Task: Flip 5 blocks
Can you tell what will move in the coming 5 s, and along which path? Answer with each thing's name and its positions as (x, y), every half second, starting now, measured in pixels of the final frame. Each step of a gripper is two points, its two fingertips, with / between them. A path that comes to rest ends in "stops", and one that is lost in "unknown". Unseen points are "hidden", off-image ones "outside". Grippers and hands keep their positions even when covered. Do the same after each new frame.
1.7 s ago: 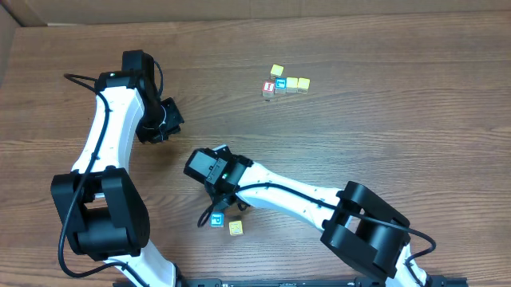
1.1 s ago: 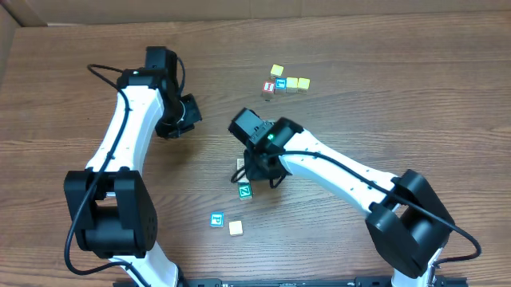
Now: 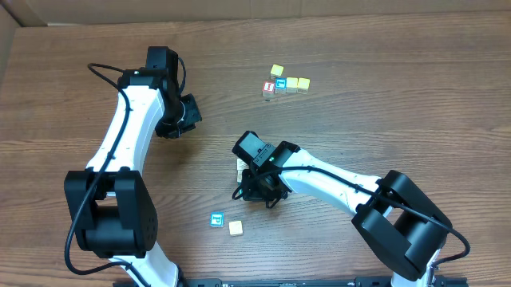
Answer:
robot's left gripper: (187, 128)/(189, 127) (187, 128)/(189, 127) (187, 128)/(189, 127) (186, 128)/(188, 127) (186, 128)/(188, 127) (185, 128)/(187, 127) (185, 128)/(187, 127) (185, 128)/(187, 127) (182, 127)/(182, 127) (154, 133)/(165, 126) (151, 135)/(168, 124)
robot's right gripper: (253, 198)/(253, 198) (253, 198)/(253, 198) (253, 199)/(253, 199) (251, 204)/(251, 204) (247, 215)/(247, 215) (248, 211)/(248, 211) (245, 206)/(245, 206) (245, 201)/(245, 201) (228, 198)/(228, 198) (210, 198)/(220, 192) (221, 224)/(255, 213)

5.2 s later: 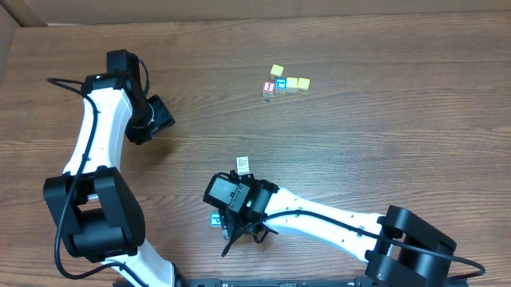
robot's right gripper: (229, 229)/(257, 222) (228, 237)/(250, 230) (228, 234)/(246, 229) (229, 233)/(245, 228) (232, 230)/(244, 227) (236, 222)/(247, 220) (240, 204)/(252, 202) (236, 201)/(256, 198) (229, 195)/(249, 190) (233, 188)/(251, 185) (212, 220)/(231, 212)

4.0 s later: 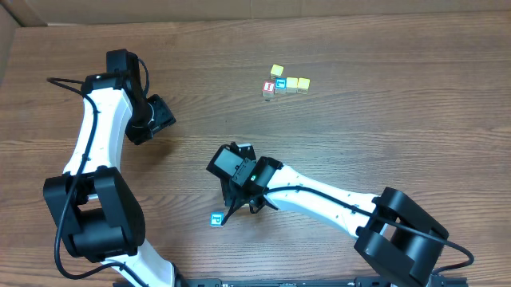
robot's right gripper: (229, 195)/(249, 190) (233, 188)/(251, 185) (212, 220)/(231, 212) (208, 219)/(228, 211) (215, 226)/(229, 220) (217, 227)/(234, 220) (212, 224)/(230, 218) (216, 224)/(229, 220) (223, 225)/(233, 221) (239, 224)/(249, 222) (239, 219)/(251, 217)

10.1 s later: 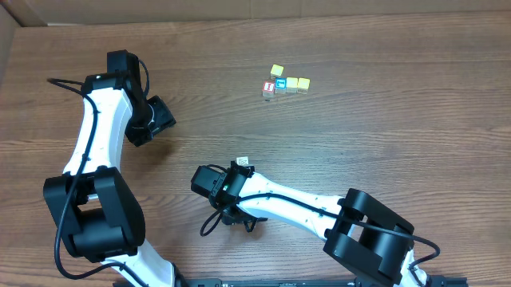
robot's left gripper: (150, 137)/(169, 125) (151, 137)/(168, 126) (147, 140)/(179, 120) stops
robot's right gripper: (236, 217)/(257, 214) (235, 178)/(262, 174) (313, 121)/(350, 129) (331, 107)/(368, 118) (331, 107)/(368, 118) (333, 102)/(370, 113) (351, 82)/(392, 94) (396, 87)/(446, 100) (445, 144)/(497, 159) (440, 161)/(485, 172) (440, 154)/(486, 151)

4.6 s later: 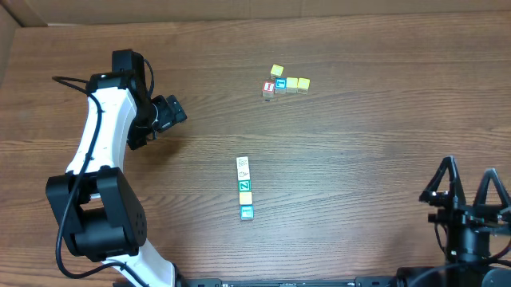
robot's left gripper: (147, 140)/(179, 120) (147, 140)/(179, 120) (147, 140)/(179, 120) (147, 140)/(179, 120) (147, 140)/(179, 120) (147, 140)/(179, 120) (147, 140)/(179, 120) (116, 118)/(153, 93) (82, 142)/(126, 114) (84, 195)/(128, 169) (76, 186)/(120, 174)
robot's right gripper: (440, 156)/(484, 165) (435, 154)/(480, 150) (402, 151)/(443, 151) (378, 163)/(422, 157) stops

